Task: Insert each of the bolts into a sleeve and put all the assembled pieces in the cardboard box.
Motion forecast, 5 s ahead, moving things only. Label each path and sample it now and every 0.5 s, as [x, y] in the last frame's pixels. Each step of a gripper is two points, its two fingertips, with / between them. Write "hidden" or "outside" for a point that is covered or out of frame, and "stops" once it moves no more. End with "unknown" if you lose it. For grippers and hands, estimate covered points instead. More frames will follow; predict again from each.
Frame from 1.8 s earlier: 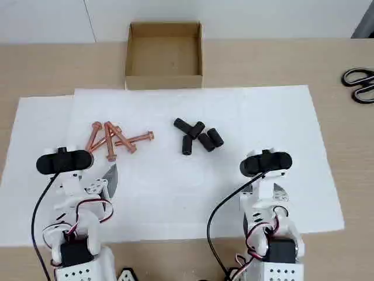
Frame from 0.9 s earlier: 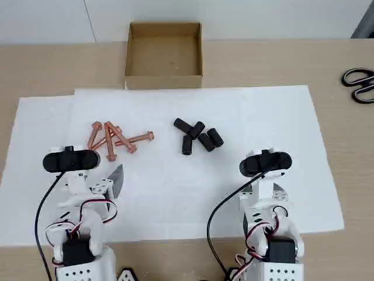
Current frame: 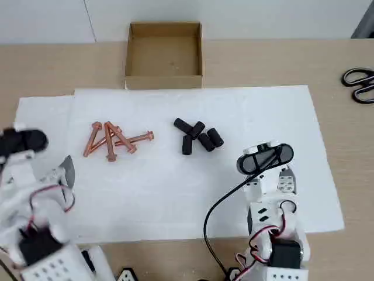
black sleeve: [183, 125] [183, 125] [183, 125] [183, 125] [183, 125] hidden hidden hidden hidden hidden [226, 143]
left gripper: [30, 159]/[70, 155] [46, 148]/[86, 148] [54, 143]/[94, 146] [54, 139]/[94, 140] [53, 133]/[93, 132] stops
right gripper: [250, 164]/[283, 161] [283, 151]/[321, 148] [255, 135]/[288, 130] [202, 121]/[228, 115] [181, 118]/[203, 111] [173, 125]/[192, 117] [173, 131]/[189, 123] [174, 133]/[187, 125] [182, 123]/[193, 118] [194, 114]/[207, 109] [218, 140]/[231, 137]

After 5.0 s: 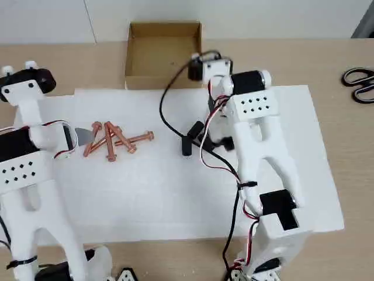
black sleeve: [226, 143] [224, 159] [223, 163] [224, 166] [229, 167] [230, 167] [231, 166] [235, 162] [240, 158] [247, 152] [252, 147]
left gripper: [54, 134]/[95, 133] [54, 134]/[95, 133] [54, 134]/[95, 133] [54, 134]/[95, 133] [54, 134]/[95, 133] [54, 134]/[95, 133] [54, 134]/[95, 133] [54, 135]/[95, 134] [55, 135]/[95, 135] [60, 139]/[97, 139] [69, 142]/[100, 141]
right gripper: [220, 142]/[233, 139] [218, 159]/[231, 157] [215, 162]/[230, 160] [216, 165]/[230, 162] [220, 169]/[236, 165] [221, 170]/[237, 166] [224, 168]/[237, 165] [228, 163]/[241, 161] [234, 158]/[246, 156] [240, 151]/[253, 150] [245, 146]/[259, 145]

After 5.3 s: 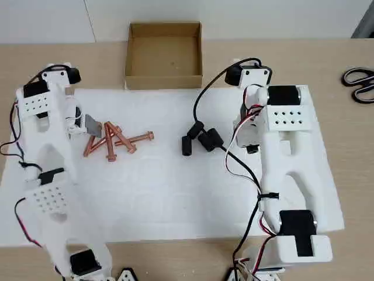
black sleeve: [252, 148] [252, 148] [252, 148] [252, 148] hidden hidden hidden [243, 135] [230, 152] [212, 159] [200, 165]
copper bolt: [93, 138] [87, 138] [86, 134] [84, 133] [79, 119] [73, 103] [67, 87] [73, 118] [98, 122] [127, 126] [150, 129]
copper bolt: [122, 138] [122, 138] [120, 138] [113, 142] [112, 143] [112, 143] [112, 143] [112, 143] [112, 143] hidden hidden
left gripper: [74, 139]/[102, 137] [77, 135]/[98, 133] [82, 131]/[93, 131] [81, 131]/[90, 130] [75, 118]/[85, 117] [68, 102]/[79, 101] [61, 85]/[73, 85] [66, 116]/[79, 114] [92, 120]/[104, 116] [122, 123]/[134, 121] [146, 125]/[158, 124]
right gripper: [245, 146]/[259, 146] [245, 146]/[259, 146] [245, 146]/[259, 146] [245, 146]/[259, 146] [245, 140]/[258, 139] [244, 132]/[257, 130] [243, 124]/[257, 121] [236, 140]/[252, 134] [224, 156]/[237, 150] [206, 164]/[218, 157] [194, 169]/[206, 162]

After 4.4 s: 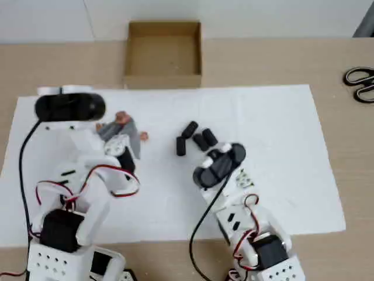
black sleeve: [214, 158] [202, 164] [190, 170] [188, 172] [188, 172] [188, 172] hidden hidden hidden hidden [188, 173]
copper bolt: [123, 125] [146, 128] [169, 131] [175, 135] [175, 136] [179, 140] [180, 151] [179, 158] [180, 161] [182, 164] [185, 167]
left gripper: [117, 122]/[129, 120] [141, 124]/[153, 123] [165, 127]/[176, 126] [171, 130]/[183, 130] [171, 132]/[182, 131] [175, 136]/[187, 136] [175, 147]/[187, 148] [175, 155]/[186, 156] [175, 159]/[187, 160] [162, 151]/[181, 152] [145, 141]/[173, 140]
right gripper: [209, 163]/[221, 156] [197, 168]/[208, 161] [185, 174]/[196, 166] [182, 175]/[193, 167] stops

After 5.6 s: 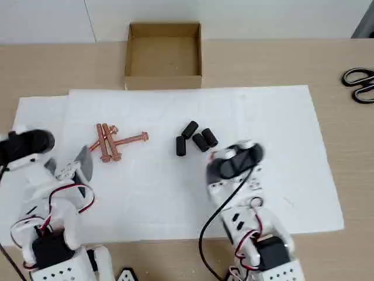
copper bolt: [216, 161] hidden hidden hidden hidden hidden [188, 61] [192, 62] stops
left gripper: [52, 158]/[85, 145] [52, 170]/[84, 156] [53, 173]/[85, 160] [54, 174]/[86, 161] stops
right gripper: [210, 166]/[223, 160] [218, 65]/[231, 59] [206, 47]/[219, 42] [190, 50]/[202, 46] [177, 52]/[190, 48] [179, 46]/[201, 40] [200, 25]/[228, 19] [219, 30]/[259, 24] [224, 51]/[263, 45] [207, 114]/[233, 107] [202, 135]/[221, 129]

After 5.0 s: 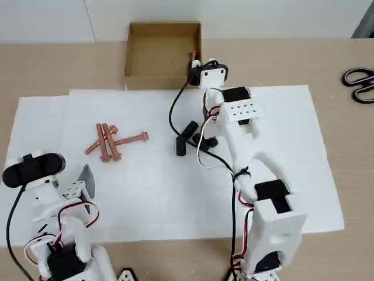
black sleeve: [210, 138] [209, 138] [209, 139] [220, 139] [228, 141] [228, 145] [227, 148] [227, 149] [228, 149] [229, 147] [230, 144]
black sleeve: [201, 142] [197, 145] [193, 147] stops
left gripper: [56, 176]/[87, 164] [56, 176]/[87, 164] [56, 176]/[87, 164] [56, 176]/[87, 164] [55, 176]/[86, 164] [54, 176]/[86, 163] [54, 176]/[86, 163] [53, 175]/[85, 162] [50, 173]/[83, 160] [65, 163]/[95, 156] [92, 149]/[117, 152]
right gripper: [202, 135]/[221, 129] [202, 137]/[218, 132] [202, 139]/[214, 135] [214, 138]/[226, 134] [221, 140]/[234, 138] [221, 145]/[235, 143] [220, 148]/[234, 146] [219, 149]/[234, 146] [221, 149]/[235, 146] [223, 147]/[236, 144] [224, 143]/[237, 141]

